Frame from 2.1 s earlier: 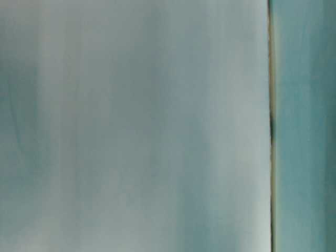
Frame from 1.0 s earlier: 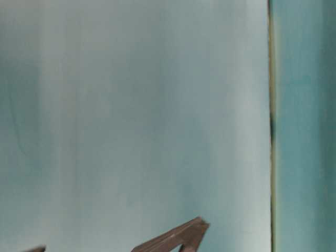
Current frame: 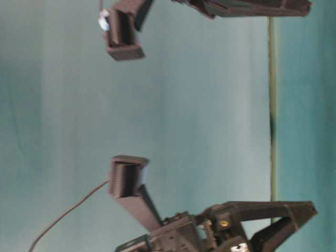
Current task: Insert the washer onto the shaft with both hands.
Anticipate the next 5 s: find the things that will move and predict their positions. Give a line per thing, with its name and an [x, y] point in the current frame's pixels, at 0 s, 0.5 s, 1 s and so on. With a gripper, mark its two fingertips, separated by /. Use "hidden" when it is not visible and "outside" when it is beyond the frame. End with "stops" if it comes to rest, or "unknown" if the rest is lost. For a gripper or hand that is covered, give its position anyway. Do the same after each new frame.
left gripper: [315, 209]/[312, 205] [335, 215]/[335, 212] [335, 209]/[331, 206] [335, 212]/[333, 206] [335, 215]/[334, 206] [335, 218]/[335, 205] [335, 220]/[335, 206] [335, 220]/[335, 206] [335, 218]/[335, 207] [335, 214]/[335, 207] [335, 213]/[335, 208]
right gripper: [310, 6]/[307, 11] [325, 19]/[321, 23] [332, 24]/[317, 34] [333, 20]/[323, 32] [335, 15]/[330, 30] [335, 11]/[335, 28] [335, 13]/[335, 31] [335, 15]/[335, 33] [335, 14]/[335, 32] [335, 15]/[335, 30] [335, 20]/[335, 28]

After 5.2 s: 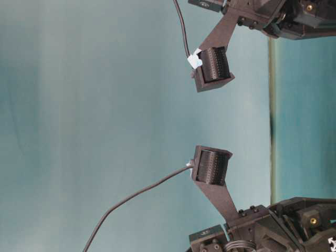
threaded steel shaft: hidden hidden hidden [333, 45] [331, 49] [328, 55] [325, 61] [328, 62] [331, 63] [327, 67] [320, 73]
thick metal washer: hidden hidden hidden [330, 180] [317, 172] [300, 163] [283, 154] [289, 137] [295, 120] [300, 114] [301, 107]
left gripper: [335, 213]/[335, 208] [335, 213]/[335, 208] [335, 203]/[335, 199] [335, 183]/[328, 182] [321, 171]/[313, 171] [303, 161]/[297, 161] [285, 151]/[281, 152] [291, 133]/[286, 135] [298, 115]/[293, 117] [304, 108]/[298, 112] [305, 100]/[299, 104]
right gripper: [335, 22]/[335, 27] [335, 22]/[335, 27] [335, 20]/[335, 25] [335, 22]/[334, 26] [335, 28]/[331, 31] [335, 35]/[329, 38] [335, 42]/[327, 44] [335, 43]/[329, 45] [335, 44]/[332, 46] [335, 48]/[329, 50] [333, 54]/[323, 57]

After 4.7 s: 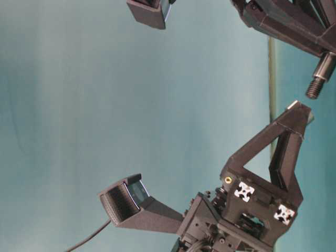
threaded steel shaft: [324, 69] [317, 75] [315, 78] [315, 80] stops
thick metal washer: [300, 113] [301, 102] [303, 101] [306, 98] [310, 92] [314, 84] [319, 76] stops
left gripper: [304, 107]/[299, 110] [305, 95]/[300, 100] [308, 93]/[302, 98] [310, 91]/[305, 95] [314, 85]/[308, 90] [318, 77]/[313, 82] [322, 69]/[317, 74] [322, 70]/[315, 75] [320, 75]/[311, 77] [318, 79]/[307, 80] [312, 109]/[299, 110]
right gripper: [335, 49]/[327, 52] [331, 58]/[321, 60] [330, 62]/[320, 63] [330, 64]/[320, 65] stops

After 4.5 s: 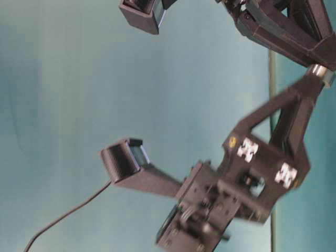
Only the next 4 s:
left gripper: [318, 79]/[307, 80] [312, 110]/[299, 110] [306, 140]/[290, 140] [306, 156]/[288, 155] stops

